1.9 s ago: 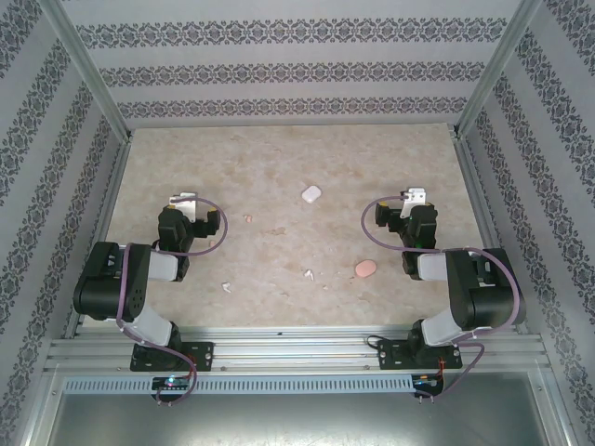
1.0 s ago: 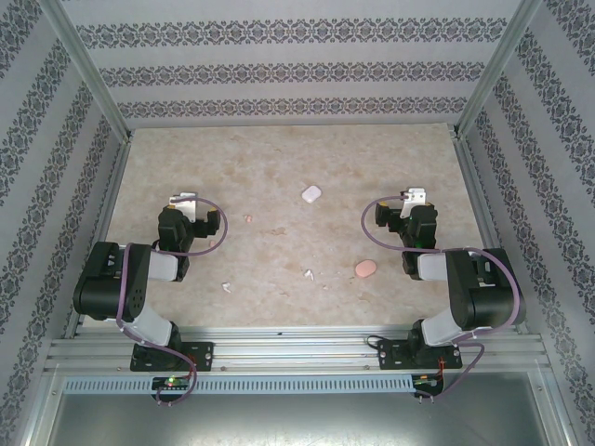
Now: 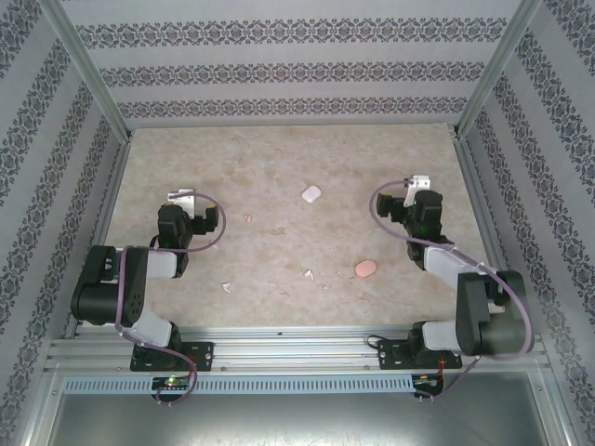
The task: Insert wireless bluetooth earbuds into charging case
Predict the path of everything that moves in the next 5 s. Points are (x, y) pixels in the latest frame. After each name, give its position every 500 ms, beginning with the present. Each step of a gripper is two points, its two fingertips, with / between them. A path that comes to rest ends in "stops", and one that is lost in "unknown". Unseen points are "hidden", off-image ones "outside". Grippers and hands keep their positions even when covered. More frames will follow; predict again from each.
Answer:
white charging case: (311, 194) (311, 194) (311, 194) hidden hidden hidden (305, 212) (300, 227) (302, 231) (303, 233) (301, 222)
robot's left gripper: (179, 202)/(211, 203) (184, 181)/(216, 181) (251, 183)/(278, 194) (296, 185)/(315, 198) (302, 187)/(319, 199) (304, 190)/(314, 198) (297, 216)/(304, 223) (293, 225)/(298, 233) (298, 229)/(302, 237) (298, 229)/(302, 237) (286, 217)/(300, 237)
robot's right gripper: (385, 192)/(417, 193) (361, 217)/(391, 224) (348, 239)/(378, 247) (356, 252)/(386, 263) (351, 253)/(381, 262) (353, 245)/(382, 256) (351, 242)/(374, 253) (324, 226)/(341, 235) (303, 230)/(319, 239) (297, 226)/(306, 231) (299, 220)/(302, 222)

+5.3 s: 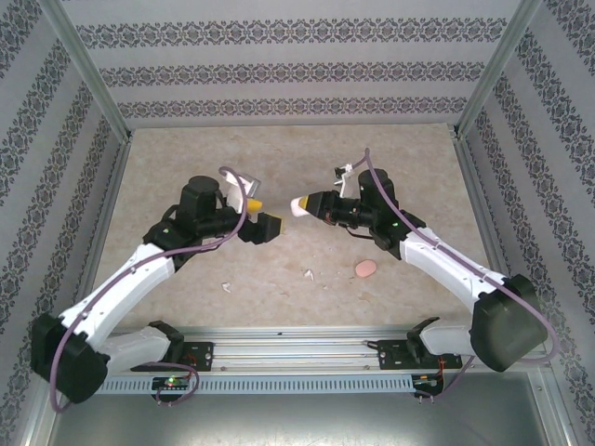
white charging case: (300, 206) (277, 188) (275, 180) (273, 179) (267, 189) (261, 200) (251, 209) (228, 211) (223, 211) (219, 206) (216, 207)
robot's left gripper: (264, 204)/(284, 219) (256, 193)/(270, 199) (272, 179)/(274, 180) (269, 178)/(269, 179) (264, 195)/(265, 197) (257, 207)/(258, 210) (246, 213)/(247, 215) (224, 215)/(225, 216) (221, 214)/(223, 214) (217, 208)/(219, 208) (214, 208)/(216, 208)
robot's right gripper: (301, 203)/(303, 204) (278, 184)/(279, 185) (276, 177)/(277, 177) (274, 175)/(274, 175) (274, 179)/(277, 179) (271, 195)/(283, 195) (284, 221)/(302, 224) (234, 286)/(247, 284) (215, 286)/(228, 283) stops

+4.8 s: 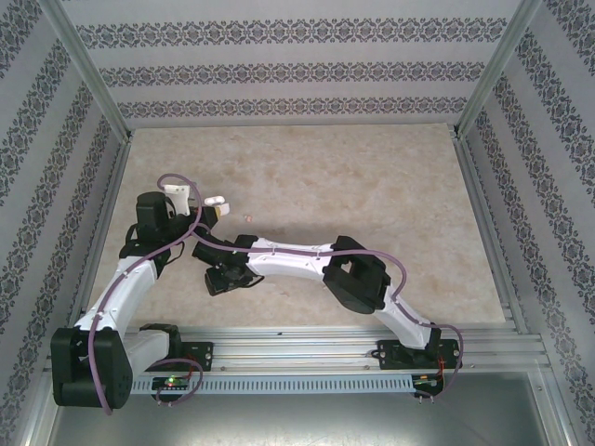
white charging case: (217, 206) (215, 208) (213, 207) (220, 210) (228, 213) (239, 214) (253, 210) (258, 207) hidden (271, 206) (268, 207)
robot's left gripper: (215, 208)/(217, 208) (213, 210)/(215, 210) (212, 210)/(214, 210) (210, 210)/(212, 210) (215, 212)/(217, 212) (236, 214)/(237, 214) (251, 213)/(252, 213) (256, 209)/(257, 211) (273, 214)/(273, 216) (268, 210)/(269, 212) (265, 210)/(266, 212)
robot's right gripper: (213, 287)/(228, 282) (215, 287)/(230, 282) (215, 286)/(227, 282) (218, 287)/(228, 283) (229, 285)/(236, 282) (266, 271)/(274, 270) (270, 238)/(277, 237) (258, 215)/(264, 213) (262, 205)/(268, 203) (275, 189)/(281, 188) (264, 196)/(269, 195)

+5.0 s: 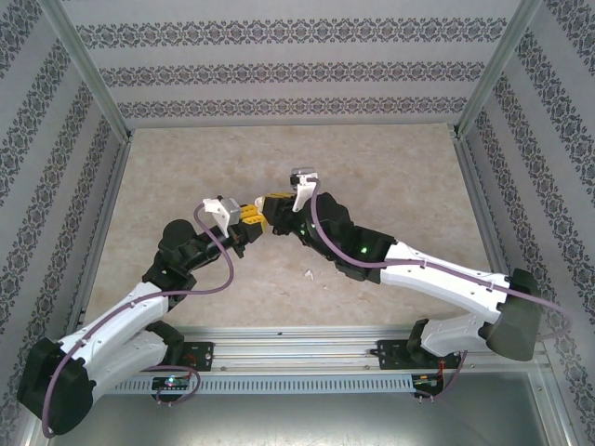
white charging case: (268, 207) (268, 206) (269, 206) (269, 205) (270, 201) (276, 211) (278, 221) (275, 226) (273, 233) (272, 240) (271, 242)
white earbud: hidden hidden hidden hidden (266, 203) (271, 214) (272, 224) (269, 227) (267, 235) (266, 242) (265, 243)
robot's left gripper: (265, 210)/(266, 212) (264, 211)/(266, 213) (265, 212)/(266, 214) (264, 212)/(266, 213) (268, 202)/(269, 204) (271, 213)/(272, 214) (274, 225)/(275, 227) (269, 227)/(270, 230) (267, 236)/(267, 238) (266, 244)/(266, 246) (265, 245)/(266, 247)
robot's right gripper: (264, 196)/(269, 195) (257, 200)/(262, 199) (259, 204)/(264, 203) (259, 207)/(268, 206) (263, 197)/(278, 196) (292, 197)/(307, 198) (316, 241)/(330, 243) (311, 252)/(327, 254) (299, 266)/(314, 266) (295, 274)/(311, 270) (294, 271)/(310, 266)

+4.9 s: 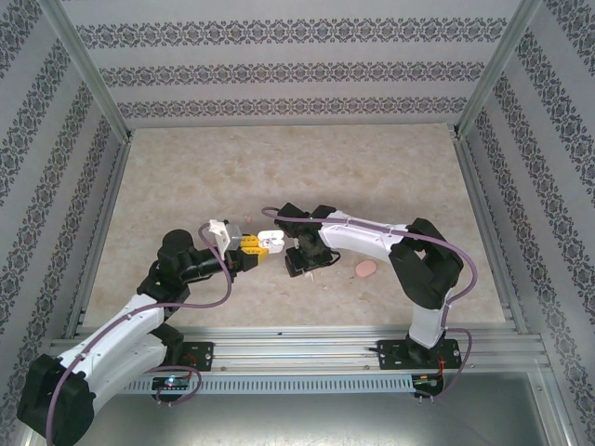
white charging case: (271, 242) (270, 242) (270, 243) (270, 244) (272, 242) (276, 235) (282, 232) (286, 231) stops
white earbud: (266, 243) (263, 242) (263, 244) (264, 246) (267, 244) (271, 237) (276, 234) (280, 233) (281, 231) hidden hidden
robot's left gripper: (265, 244)/(266, 246) (263, 244)/(264, 246) (263, 246)/(264, 248) (264, 247)/(264, 249) (266, 246)/(266, 248) (272, 238)/(273, 240) (278, 236)/(279, 238) (282, 235)/(283, 236) (283, 234)/(284, 235) (285, 231)/(285, 233) (284, 229)/(285, 231)
robot's right gripper: (293, 270)/(309, 265) (296, 274)/(310, 270) (301, 274)/(310, 271) (304, 272)/(312, 270) (310, 236)/(317, 235) (296, 225)/(303, 223) (286, 220)/(294, 218) (287, 224)/(294, 222) (288, 226)/(296, 224) (288, 224)/(303, 222) (284, 220)/(302, 218)

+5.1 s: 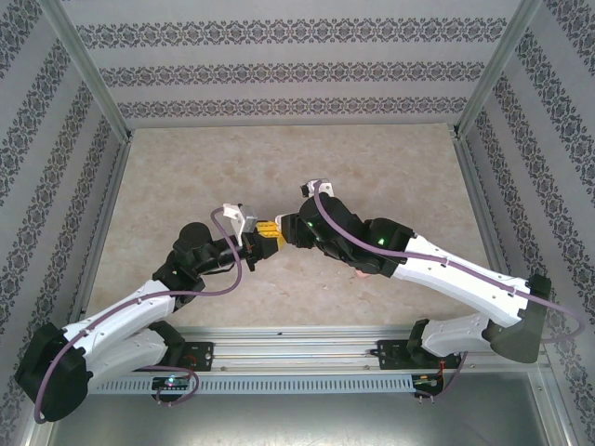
white charging case: (288, 227) (291, 231) (294, 234) (296, 236) (297, 237) (297, 236) (297, 227) (296, 217) (297, 208) (303, 202) (300, 204)
robot's left gripper: (284, 229)/(285, 231) (285, 229)/(286, 231) (287, 235)/(288, 237) (290, 238)/(291, 240) (291, 241)/(291, 243) (293, 238)/(293, 240) (293, 237)/(294, 238) (287, 208)/(288, 208) (294, 209)/(295, 209) (300, 198)/(301, 198) (291, 200)/(300, 200)
robot's right gripper: (284, 220)/(302, 218) (284, 218)/(302, 216) (294, 211)/(312, 211) (312, 209)/(318, 210) (301, 219)/(305, 220) (305, 222)/(309, 223) (310, 223)/(315, 225) (327, 246)/(338, 249) (337, 253)/(350, 257) (352, 252)/(365, 258) (353, 253)/(367, 259)

